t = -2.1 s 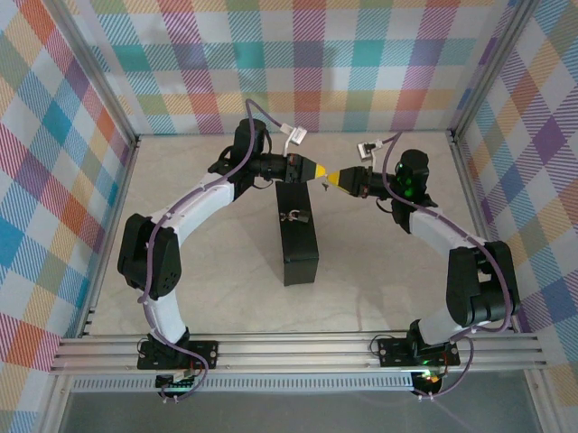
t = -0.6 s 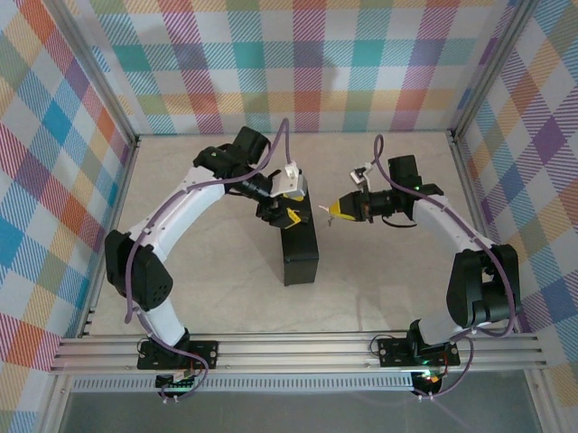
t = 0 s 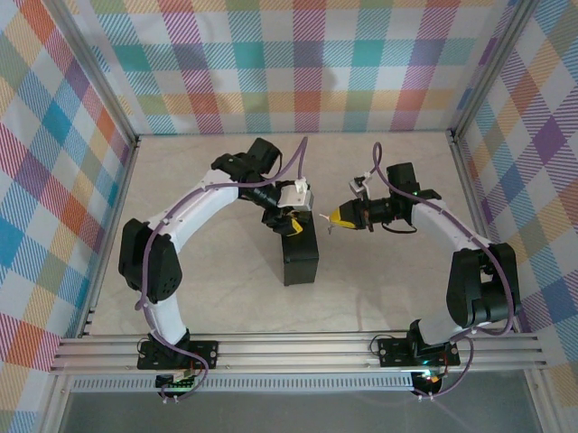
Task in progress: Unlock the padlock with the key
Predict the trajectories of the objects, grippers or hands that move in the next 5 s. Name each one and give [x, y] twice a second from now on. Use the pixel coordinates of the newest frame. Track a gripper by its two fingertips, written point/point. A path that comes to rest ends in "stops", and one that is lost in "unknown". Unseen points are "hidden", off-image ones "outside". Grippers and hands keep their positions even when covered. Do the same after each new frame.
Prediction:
silver keys on a ring: [327, 221] [327, 222] [326, 222] [325, 222] [325, 221] [324, 221] [324, 221] [324, 221] [323, 220] [320, 217] [314, 213]
robot's left gripper: [305, 210]/[301, 230] [310, 212]/[307, 223] [311, 212]/[309, 220] stops
robot's right gripper: [331, 219]/[331, 219] [330, 221]/[330, 221] [329, 222]/[329, 222] [325, 221]/[325, 221] [327, 220]/[327, 220] [328, 221]/[328, 221] [328, 220]/[328, 220] [327, 221]/[327, 221] [326, 222]/[326, 222] [322, 218]/[322, 218] [314, 212]/[314, 212]

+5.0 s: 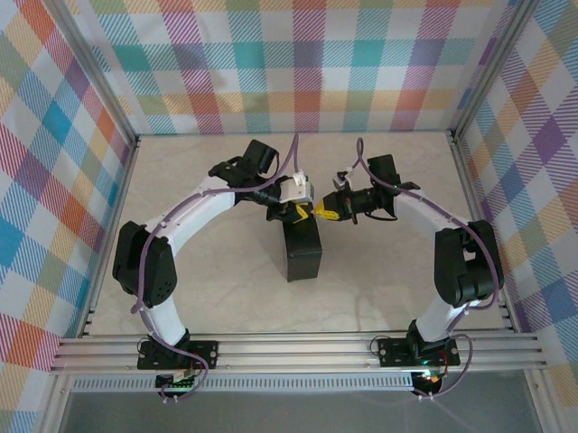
black tin box with painted lid: [300, 228] [303, 225] [301, 226] [296, 233] [292, 235] [289, 236] [289, 236] [287, 236] [285, 239] stops
small black padlock: [303, 209] [307, 206] [305, 208] [300, 215] [297, 216] [294, 217] stops
silver keys on a ring: [314, 213] [318, 211] [318, 213] [313, 219] [309, 220] [306, 221] stops
robot's left gripper: [308, 208]/[307, 216] [310, 202]/[310, 210] [306, 206]/[307, 213] [302, 215]/[303, 221] [299, 216]/[299, 222] [297, 216]/[297, 223] stops
robot's right gripper: [314, 211]/[314, 211] [314, 202]/[317, 208] [325, 200]/[331, 202] [322, 216]/[327, 208] [310, 219]/[314, 210] [318, 215]/[320, 212] [309, 217]/[309, 217] [307, 216]/[307, 215] [317, 221]/[320, 213] [310, 226]/[313, 217] [306, 225]/[308, 217]

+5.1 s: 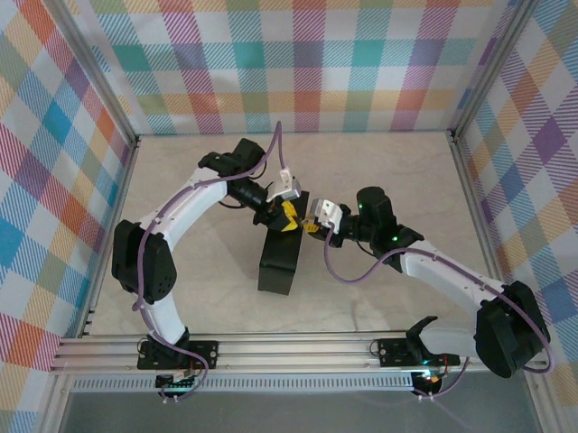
robot's left gripper: [296, 220]/[295, 225] [295, 219]/[294, 225] [294, 223]/[294, 229] [294, 224]/[293, 230] [294, 223]/[293, 229] [293, 222]/[293, 228] [293, 221]/[292, 227] [291, 223]/[291, 229] [291, 219]/[292, 229] [289, 200]/[292, 211] [264, 194]/[273, 201]
robot's right gripper: [305, 225]/[307, 218] [304, 223]/[304, 223] [305, 229]/[305, 229] [305, 234]/[307, 227] [306, 233]/[308, 224] [304, 227]/[304, 224] [301, 224]/[301, 224] [300, 225]/[300, 225] [299, 230]/[299, 230] [301, 233]/[305, 230] [290, 234]/[294, 221]

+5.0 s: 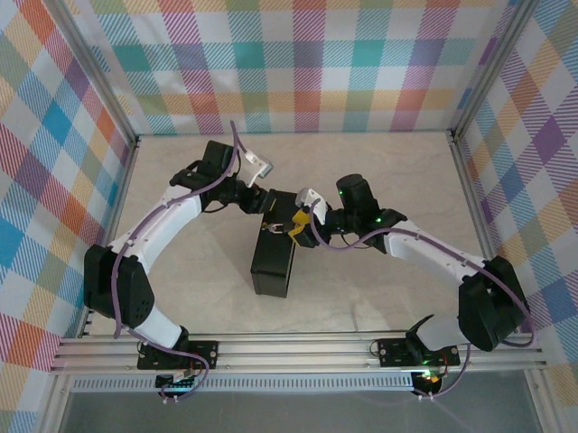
black tin box with painted lid: [275, 243] [273, 242] [277, 241] [278, 241] [281, 239] [284, 236] [290, 226] stops
small black padlock: [284, 228] [281, 227] [286, 225] [287, 225] [290, 222] [294, 219] [293, 209] [286, 199] [339, 229] [349, 235] [349, 235]
silver keys on a ring: [297, 231] [295, 231] [299, 230] [301, 234] [304, 232] [307, 229] hidden hidden [350, 246] stops
robot's left gripper: [264, 194]/[273, 201] [261, 197]/[271, 203] [260, 196]/[270, 202] [260, 196]/[270, 202] [259, 196]/[269, 201] [260, 194]/[271, 199] [260, 194]/[271, 198] [261, 194]/[273, 198] [253, 186]/[267, 189] [223, 172]/[242, 174] [224, 178]/[244, 178]
robot's right gripper: [290, 234]/[294, 221] [286, 231]/[287, 222] [287, 219]/[288, 217] [289, 223]/[291, 217] [289, 223]/[289, 221] [296, 212]/[296, 212] [295, 205]/[295, 205] [293, 193]/[293, 193] [355, 213]/[355, 213] [339, 220]/[366, 224] [291, 219]/[317, 212]

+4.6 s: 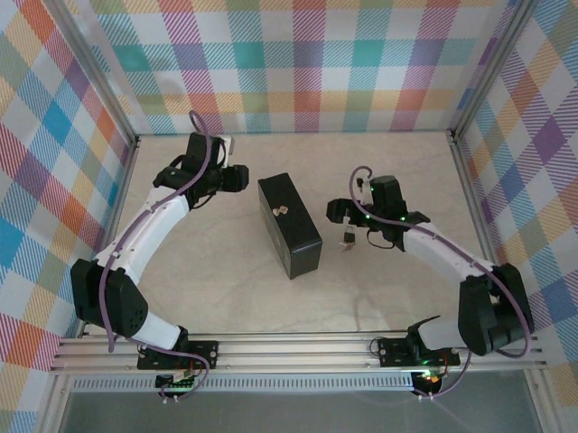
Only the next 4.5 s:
black tin box with painted lid: [290, 226] [290, 226] [289, 224] [287, 222] [285, 217] [277, 203] [273, 200] stops
robot's left gripper: [223, 174]/[242, 175] [224, 178]/[244, 178] [223, 178]/[243, 178] [224, 182]/[244, 181] [223, 181]/[243, 180] [241, 196]/[257, 196] [240, 187]/[256, 186] [235, 186]/[256, 185] [179, 212]/[209, 207] [185, 219]/[214, 216]
robot's right gripper: [330, 209]/[356, 211] [287, 225]/[314, 216] [279, 230]/[306, 219] [281, 235]/[310, 225] [288, 218]/[308, 219] [290, 207]/[302, 217] [292, 205]/[307, 216] [305, 203]/[326, 211] [378, 214]/[409, 218] [386, 213]/[416, 216]

